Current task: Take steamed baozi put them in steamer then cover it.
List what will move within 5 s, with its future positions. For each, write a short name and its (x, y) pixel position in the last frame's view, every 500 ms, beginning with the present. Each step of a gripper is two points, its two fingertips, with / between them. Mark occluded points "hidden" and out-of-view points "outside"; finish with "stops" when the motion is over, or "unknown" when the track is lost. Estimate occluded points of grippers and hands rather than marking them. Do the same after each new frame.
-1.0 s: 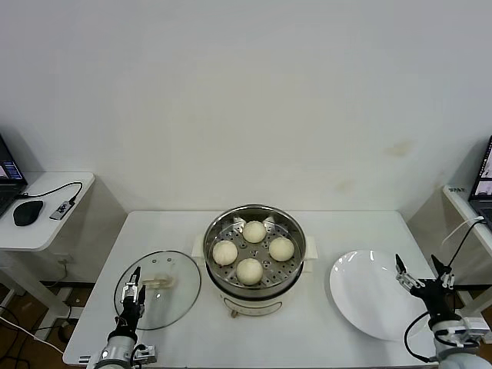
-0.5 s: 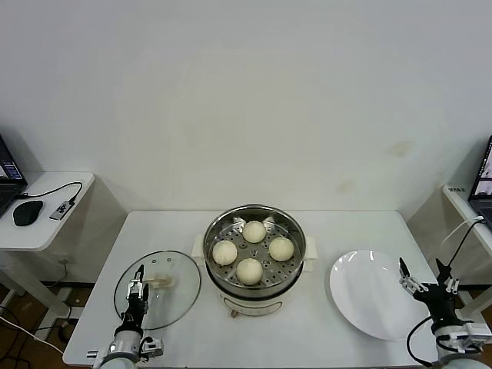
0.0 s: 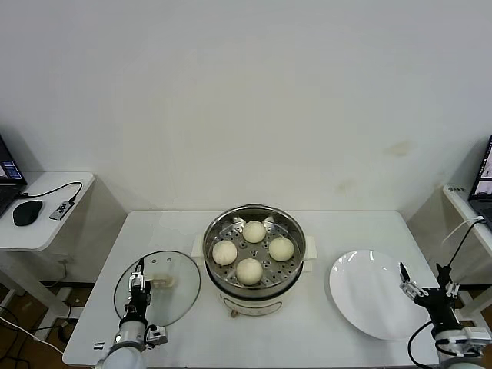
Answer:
glass lid with white handle: (158, 290) (157, 289) (155, 289) (146, 284) (128, 269) (137, 254) (171, 240) (218, 229) (252, 233) (260, 241) (255, 245)
robot's left gripper: (143, 258)/(150, 276) (142, 250)/(151, 267) (146, 257)/(150, 265) (141, 260)/(142, 261) (115, 243)/(116, 244) (114, 223)/(116, 225) (149, 210)/(151, 213) (203, 194)/(204, 197) (246, 200)/(247, 202) (256, 208)/(256, 210) (249, 212)/(250, 214)
robot's right gripper: (436, 264)/(402, 262) (438, 268)/(403, 266) (438, 270)/(403, 268) (429, 268)/(395, 267) (419, 266)/(386, 265) (417, 267)/(384, 265) (421, 271)/(387, 268) (421, 275)/(387, 272) (422, 278)/(389, 274) stops

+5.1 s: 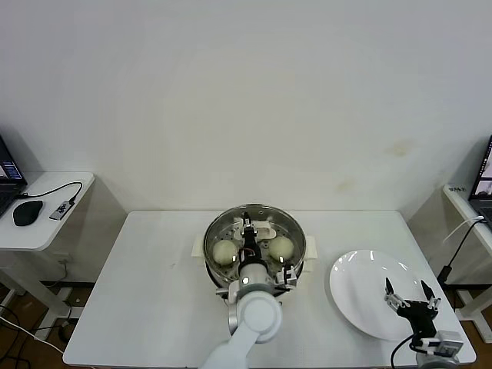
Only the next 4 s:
robot's left gripper: (248, 212)/(248, 214) (245, 215)/(246, 217) (246, 213)/(248, 221) (246, 216)/(253, 239) (238, 214)/(253, 240) (210, 205)/(237, 228) (163, 242)/(196, 253) (149, 286)/(183, 293) (148, 301)/(182, 308)
robot's right gripper: (421, 281)/(388, 277) (421, 282)/(387, 278) (421, 281)/(387, 277) (421, 280)/(387, 276) (418, 279)/(384, 276) (399, 275)/(367, 274) (378, 284)/(347, 285) (370, 296)/(339, 298) (369, 300)/(338, 302)

